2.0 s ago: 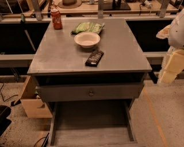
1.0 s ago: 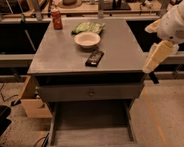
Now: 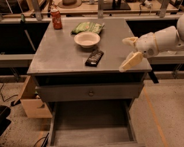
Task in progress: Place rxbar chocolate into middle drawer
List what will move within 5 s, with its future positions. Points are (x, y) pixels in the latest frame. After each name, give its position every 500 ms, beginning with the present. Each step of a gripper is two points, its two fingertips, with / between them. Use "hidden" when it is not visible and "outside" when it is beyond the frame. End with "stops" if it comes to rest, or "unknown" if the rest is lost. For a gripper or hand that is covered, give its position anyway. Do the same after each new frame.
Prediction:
robot gripper with yellow fingers: (123, 41)/(121, 70) (118, 42)/(116, 71) (111, 44)/(109, 71) (102, 47)/(100, 73) (100, 47)/(97, 73) (99, 47)/(96, 72) stops

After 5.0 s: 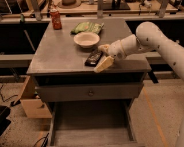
robot gripper with yellow fingers: (98, 47)/(95, 71) (98, 47)/(95, 71) (98, 47)/(95, 71) (98, 47)/(96, 72) (99, 47)/(94, 69) (99, 46)/(91, 65) (99, 46)/(91, 66) (98, 46)/(89, 67) (98, 46)/(88, 67) (97, 46)/(88, 67) (96, 46)/(86, 65)

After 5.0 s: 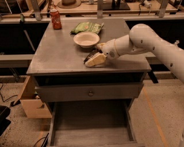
black chocolate rxbar: (93, 57) (93, 56) (93, 56) (97, 57) (103, 58) (107, 70) (104, 83) (102, 90) (101, 96) (103, 114) (100, 125)
robot gripper with yellow fingers: (96, 46)/(86, 65) (93, 47)/(86, 62) (92, 48)/(87, 60) (96, 48)/(92, 60) (100, 49)/(99, 63) (102, 61)/(103, 77) (97, 73)/(102, 92) (95, 81)/(99, 97) (95, 87)/(98, 103) (98, 106)/(99, 121) (97, 116)/(97, 130)

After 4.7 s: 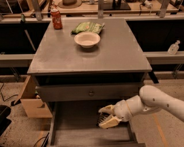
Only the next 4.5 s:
black chocolate rxbar: (103, 120) (99, 128) (92, 130) (87, 128) (87, 128) (85, 130) (84, 134) (83, 136) stops
robot gripper with yellow fingers: (99, 111)/(100, 126) (96, 119)/(96, 133) (90, 121)/(88, 134) (85, 120)/(82, 132) (85, 120)/(81, 131) (84, 121)/(80, 134) (87, 118)/(82, 138) (91, 115)/(84, 140) (98, 111)/(91, 139) (104, 108)/(97, 139)

